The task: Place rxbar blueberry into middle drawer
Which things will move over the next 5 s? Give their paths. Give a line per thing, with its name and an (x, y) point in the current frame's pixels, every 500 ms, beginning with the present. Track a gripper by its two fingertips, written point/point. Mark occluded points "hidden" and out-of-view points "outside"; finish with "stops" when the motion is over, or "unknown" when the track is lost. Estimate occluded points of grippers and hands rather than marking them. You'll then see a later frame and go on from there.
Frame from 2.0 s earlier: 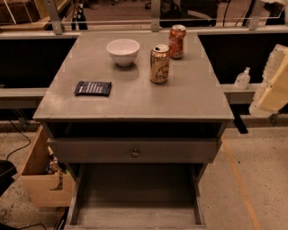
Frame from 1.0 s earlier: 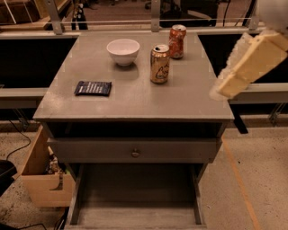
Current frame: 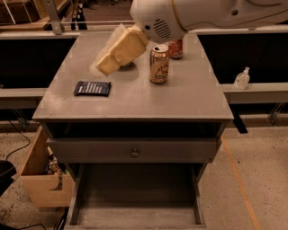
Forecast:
dark blue RXBAR snack bar: (93, 89) (93, 89) (93, 89) (93, 89) (93, 89) (93, 89) (93, 89) (91, 89) (89, 90) (88, 96) (88, 97)
robot gripper with yellow fingers: (95, 71)/(134, 0) (89, 74)/(123, 5) (75, 85)/(93, 18) (78, 93)/(94, 37) (90, 98)/(106, 51) (91, 103)/(105, 58) (93, 108)/(104, 66) (88, 111)/(95, 74) (84, 108)/(88, 81) (82, 104)/(85, 86) (83, 101)/(85, 87)

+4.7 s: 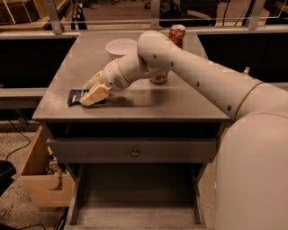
dark blue RXBAR snack bar: (87, 97) (89, 96) (94, 91) (101, 91) (112, 120) (113, 125) (115, 124) (122, 121) (134, 121) (151, 147) (154, 164)
robot gripper with yellow fingers: (82, 102)/(85, 88) (83, 101)/(86, 87) (88, 96)/(91, 81) (94, 97)/(98, 80) (104, 127)/(109, 108) (106, 132)/(110, 112) (108, 130)/(113, 111) (113, 127)/(119, 108) (125, 128)/(130, 109) (142, 154)/(148, 135) (147, 170)/(153, 153)

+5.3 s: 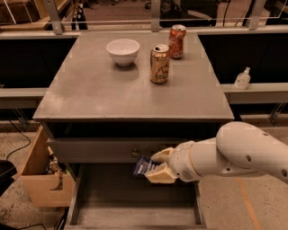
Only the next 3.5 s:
dark blue RXBAR snack bar: (153, 170) (148, 188) (145, 198) (140, 197) (135, 197) (132, 197) (130, 198) (132, 204)
robot gripper with yellow fingers: (146, 175)/(151, 159) (142, 194)/(148, 178) (140, 204)/(145, 188) (134, 202)/(140, 188) (130, 202)/(135, 188) (127, 202)/(132, 188) (124, 202)/(130, 188) (124, 216)/(140, 180)

